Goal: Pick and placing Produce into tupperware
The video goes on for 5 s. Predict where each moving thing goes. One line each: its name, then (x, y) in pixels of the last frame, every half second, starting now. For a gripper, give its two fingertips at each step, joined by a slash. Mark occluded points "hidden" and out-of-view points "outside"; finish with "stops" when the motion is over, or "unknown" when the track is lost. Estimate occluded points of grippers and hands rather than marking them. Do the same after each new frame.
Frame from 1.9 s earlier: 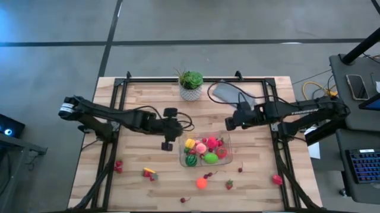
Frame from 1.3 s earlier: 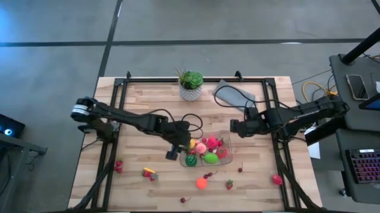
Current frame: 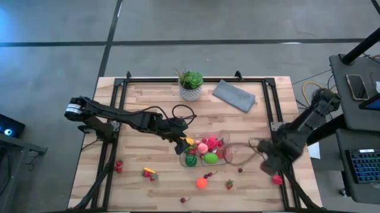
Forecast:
red toy pepper: (277, 179) hidden hidden hidden hidden hidden (250, 151) (232, 151) (220, 153) (219, 157) (219, 160)
robot's left gripper: (186, 137)/(190, 145) (186, 137)/(190, 145) (186, 138)/(190, 146) (186, 139)/(189, 147) (186, 140)/(189, 148) (185, 141)/(189, 149) (185, 141)/(189, 149) (174, 145)/(178, 153) (152, 142)/(157, 150) (120, 158)/(124, 167) (114, 157)/(117, 167)
robot's right gripper: (266, 163)/(274, 151) (278, 186)/(278, 170) (281, 188)/(280, 172) (277, 188)/(276, 172) (279, 187)/(279, 173) (275, 188)/(276, 179) (258, 169)/(262, 162) (223, 149)/(227, 142) (215, 149)/(223, 138) (220, 146)/(228, 134) (219, 143)/(227, 131)

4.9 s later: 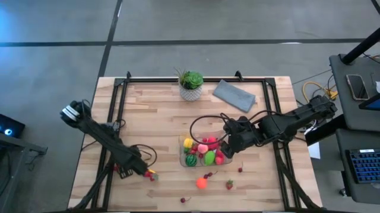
toy strawberry: hidden hidden hidden hidden hidden hidden (180, 134) (188, 140) (195, 147) stops
robot's left gripper: (115, 156)/(119, 166) (116, 158)/(119, 168) (119, 161)/(120, 170) (116, 159)/(117, 165) (118, 162)/(119, 166) (132, 156)/(133, 160) (174, 135)/(175, 140) (192, 141)/(193, 145) (196, 137)/(200, 145) (178, 139)/(182, 148) (173, 138)/(177, 148)
robot's right gripper: (219, 143)/(227, 131) (219, 143)/(228, 131) (219, 143)/(228, 131) (219, 143)/(228, 131) (219, 143)/(228, 131) (219, 143)/(227, 131) (221, 142)/(230, 131) (233, 134)/(245, 125) (237, 136)/(248, 127) (244, 165)/(253, 154) (242, 173)/(255, 171)

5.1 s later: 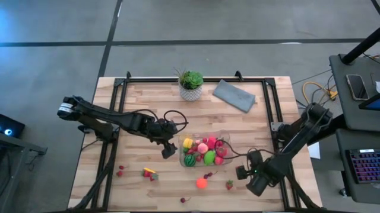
toy strawberry: (154, 177) (154, 177) (154, 177) (154, 177) (154, 177) (154, 177) (154, 177) (154, 177) hidden hidden (179, 182)
robot's left gripper: (173, 138)/(177, 148) (172, 138)/(176, 148) (171, 138)/(175, 148) (171, 137)/(175, 147) (171, 137)/(175, 147) (172, 137)/(175, 147) (171, 137)/(175, 147) (171, 137)/(175, 147) (155, 157)/(156, 168) (151, 180)/(150, 193) (150, 176)/(151, 188)
robot's right gripper: (241, 171)/(255, 170) (238, 171)/(249, 170) (236, 170)/(244, 168) (238, 170)/(242, 169) (238, 170)/(241, 170) (238, 159)/(240, 158) (212, 149)/(216, 145) (224, 154)/(232, 148) (243, 160)/(252, 156) stops

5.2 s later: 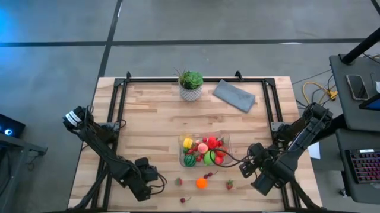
toy strawberry: (179, 182) (184, 185) (184, 184) (185, 183) (185, 182) (186, 183) (189, 182) (192, 169) (195, 152) (198, 151) (200, 152)
robot's left gripper: (151, 176)/(152, 188) (172, 175)/(169, 188) (186, 181)/(182, 192) (188, 179)/(185, 191) (186, 180)/(184, 187) (185, 181)/(184, 185) (187, 181)/(187, 184) (191, 160)/(191, 164) (191, 140)/(193, 145) (176, 143)/(178, 153) (166, 154)/(171, 162)
robot's right gripper: (246, 158)/(254, 153) (247, 161)/(256, 156) (250, 164)/(259, 159) (253, 166)/(261, 160) (253, 166)/(261, 160) (253, 165)/(262, 160) (253, 166)/(261, 160) (253, 164)/(261, 158) (254, 156)/(263, 151) (252, 166)/(259, 159) (249, 183)/(255, 175)

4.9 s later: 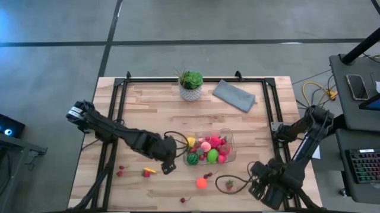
toy strawberry: (229, 185) hidden hidden hidden hidden hidden hidden hidden (204, 160) stops
robot's left gripper: (168, 153)/(172, 161) (155, 159)/(160, 168) (143, 159)/(148, 168) (134, 162)/(139, 171) (135, 162)/(140, 171) (135, 162)/(141, 171) (136, 160)/(141, 169) (136, 161)/(141, 169) (127, 163)/(132, 171) (115, 162)/(118, 171) (117, 164)/(121, 173)
robot's right gripper: (253, 180)/(259, 173) (239, 185)/(247, 178) (231, 182)/(242, 179) (226, 190)/(237, 186) (225, 185)/(234, 182) (227, 185)/(233, 182) (228, 187)/(233, 185) (218, 161)/(224, 159) (210, 146)/(220, 140) (212, 146)/(223, 138) (212, 146)/(223, 138)

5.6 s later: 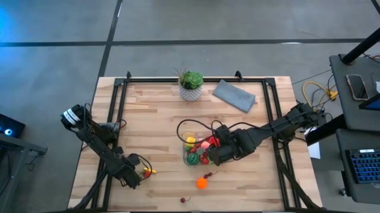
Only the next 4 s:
small toy strawberry: hidden hidden hidden (182, 144) (185, 146) (190, 148) (193, 150) stops
robot's left gripper: (120, 166)/(122, 170) (122, 167)/(122, 169) (140, 158)/(141, 159) (174, 138)/(174, 140) (194, 148)/(194, 149) (195, 142)/(197, 149) (137, 142)/(139, 151) (112, 159)/(116, 166) (116, 166)/(118, 173)
robot's right gripper: (212, 145)/(223, 139) (212, 145)/(223, 139) (212, 147)/(223, 141) (222, 134)/(233, 131) (233, 137)/(244, 131) stops

